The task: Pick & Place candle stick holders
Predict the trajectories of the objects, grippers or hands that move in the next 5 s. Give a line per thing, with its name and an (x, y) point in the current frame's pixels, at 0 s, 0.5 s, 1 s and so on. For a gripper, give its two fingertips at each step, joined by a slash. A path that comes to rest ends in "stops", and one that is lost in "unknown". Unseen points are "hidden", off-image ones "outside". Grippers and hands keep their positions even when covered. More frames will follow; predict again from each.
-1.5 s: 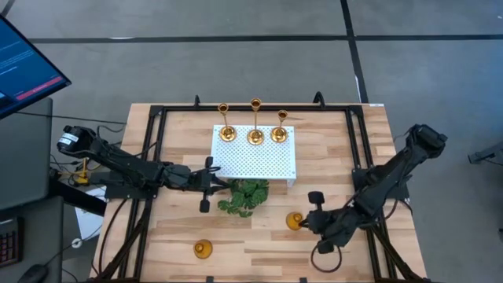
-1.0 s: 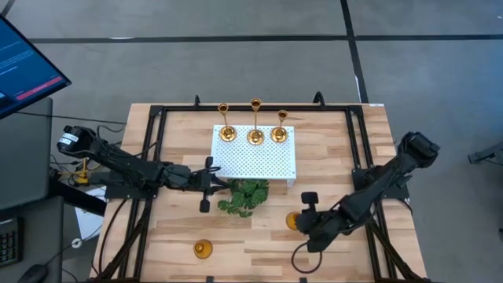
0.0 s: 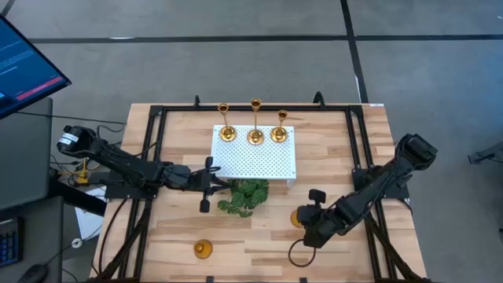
amber glass candlestick holder: (299, 218) (293, 201) (287, 184) (282, 171) hidden hidden hidden hidden (282, 162) stops
robot's left gripper: (232, 186)/(232, 186) (232, 186)/(232, 186) (229, 188)/(229, 188) (227, 188)/(227, 188) (227, 188)/(227, 188) (227, 188)/(227, 189) (227, 189)/(227, 189) (227, 189)/(227, 189) (227, 189)/(227, 189) (224, 191)/(224, 191) (209, 212)/(209, 212)
robot's right gripper: (301, 221)/(301, 217) (301, 217)/(301, 216) (293, 194)/(293, 194) (288, 158)/(288, 158) (289, 153)/(289, 153) (286, 155)/(286, 155) (286, 155)/(286, 155) (282, 161)/(283, 154) (291, 159)/(291, 154) (301, 184)/(301, 183) (295, 195)/(295, 195)

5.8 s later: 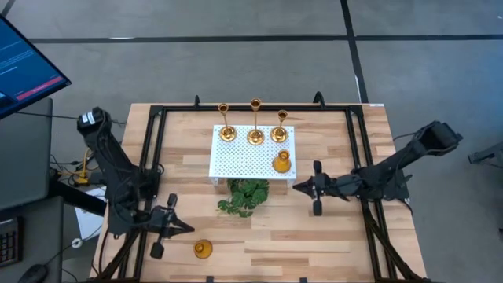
amber glass candlestick holder: (203, 248) (203, 248) (203, 248) (203, 248) (203, 248) (203, 248) (203, 248) (203, 249) (202, 250) (203, 245) (209, 226)
robot's left gripper: (194, 229)/(194, 229) (191, 230)/(191, 230) (195, 228)/(195, 228) (194, 241)/(194, 241) (199, 245)/(199, 245) (200, 245)/(199, 245) (200, 243)/(200, 248) (200, 243)/(199, 249) (199, 245)/(199, 247) (197, 244)/(197, 245) (206, 217)/(206, 218)
robot's right gripper: (293, 187)/(293, 187) (289, 188)/(289, 188) (288, 184)/(288, 184) (288, 187)/(288, 187) (293, 212)/(293, 212) stops

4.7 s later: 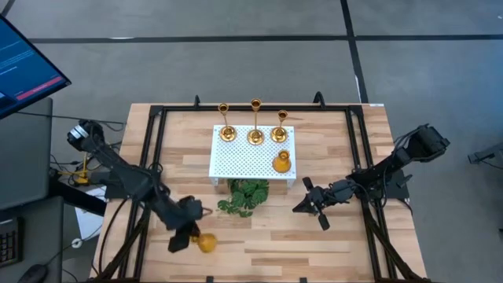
amber glass candlestick holder: (204, 242) (212, 215) (220, 188) (227, 161) stops
robot's left gripper: (199, 235)/(199, 237) (211, 204)/(211, 205) (223, 167)/(223, 169) (222, 156)/(222, 157) (222, 156)/(223, 157) (222, 154)/(224, 157) (222, 150)/(225, 154) (221, 146)/(222, 149) (233, 177)/(233, 177) (228, 172)/(228, 172) (228, 166)/(228, 166)

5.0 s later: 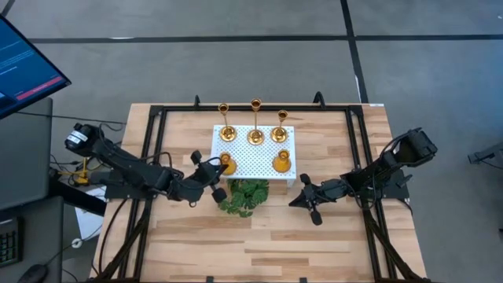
amber glass candlestick holder: (226, 164) (227, 162) (227, 161) (227, 160) (227, 160) (227, 160) (227, 160) (227, 160) (227, 160) (228, 157) (229, 153)
robot's left gripper: (228, 166)/(228, 166) (229, 162)/(229, 162) (232, 180)/(232, 180) (232, 184)/(232, 184) (232, 185)/(232, 185) (231, 185)/(231, 185) (229, 182)/(229, 182) (230, 182)/(230, 182) (226, 177)/(226, 178) (227, 161)/(227, 161) (217, 159)/(217, 159)
robot's right gripper: (289, 205)/(289, 205) (289, 205)/(289, 205) (288, 205)/(288, 205) (291, 195)/(291, 195) (300, 169)/(300, 169) (317, 162)/(317, 162) (326, 153)/(326, 153) (316, 165)/(316, 165) stops

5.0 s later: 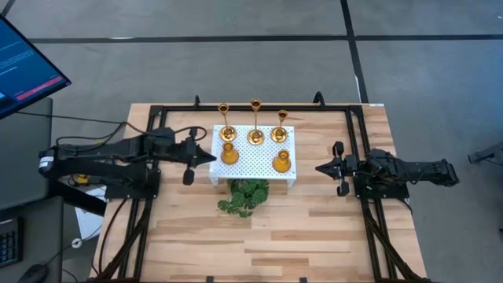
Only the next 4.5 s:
robot's left gripper: (217, 159)/(217, 159) (204, 167)/(204, 167) (202, 166)/(202, 166) (194, 165)/(194, 165) (201, 176)/(201, 176) stops

